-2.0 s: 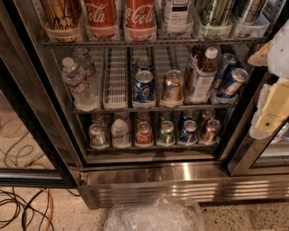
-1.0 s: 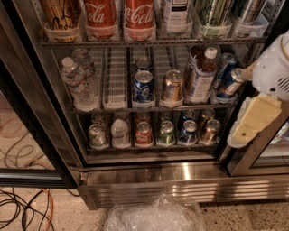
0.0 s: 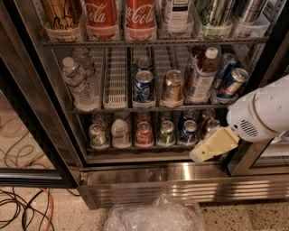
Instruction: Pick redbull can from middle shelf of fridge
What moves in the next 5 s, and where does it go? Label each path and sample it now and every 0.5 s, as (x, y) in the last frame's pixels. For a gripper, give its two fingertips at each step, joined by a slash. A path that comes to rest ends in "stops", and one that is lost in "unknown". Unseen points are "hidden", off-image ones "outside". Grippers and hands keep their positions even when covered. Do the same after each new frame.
robot gripper with yellow fingers: (193, 158)/(228, 108) (193, 158)/(230, 109) (193, 152)/(234, 110) (194, 143)/(239, 109) (194, 134)/(244, 109) (193, 133)/(244, 108) (189, 129)/(243, 106) (187, 122)/(244, 99) (185, 118)/(240, 96) (186, 114)/(238, 94) (193, 106)/(237, 92)

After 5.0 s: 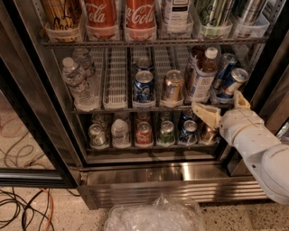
robot gripper with yellow fingers: (193, 106)/(237, 92) (197, 104)/(240, 92) (199, 103)/(241, 92) (200, 97)/(238, 91) (204, 94)/(238, 90) (207, 93)/(238, 90) (209, 93)/(240, 92) (209, 93)/(241, 92) (211, 92)/(241, 92) (212, 90)/(240, 91) (213, 89)/(241, 89)

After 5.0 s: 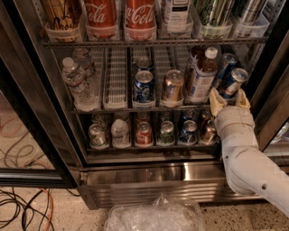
blue and silver Red Bull can: (232, 84) (231, 83) (230, 82) (229, 81) (228, 81) (228, 80) (229, 80) (230, 79) (231, 75) (235, 76) (238, 78)
robot gripper with yellow fingers: (213, 89)/(241, 89) (212, 87)/(240, 88) (212, 85)/(238, 86) (214, 83)/(238, 84) (215, 82)/(239, 83) (216, 80)/(240, 81) (218, 79)/(242, 80) (219, 79)/(242, 79) (220, 76)/(244, 75) (224, 78)/(248, 75) (227, 80)/(252, 75)

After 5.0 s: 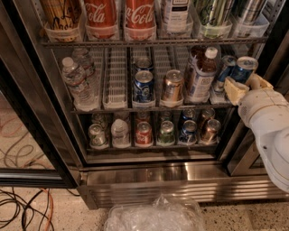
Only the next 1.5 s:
blue and silver Red Bull can: (238, 78) (252, 94) (260, 99) (251, 102)
blue and silver Red Bull can: (224, 74) (225, 76) (227, 78) (227, 79)
robot gripper with yellow fingers: (227, 80)/(252, 75) (239, 94)/(265, 89) (245, 100)/(271, 95) (236, 103)/(263, 98)

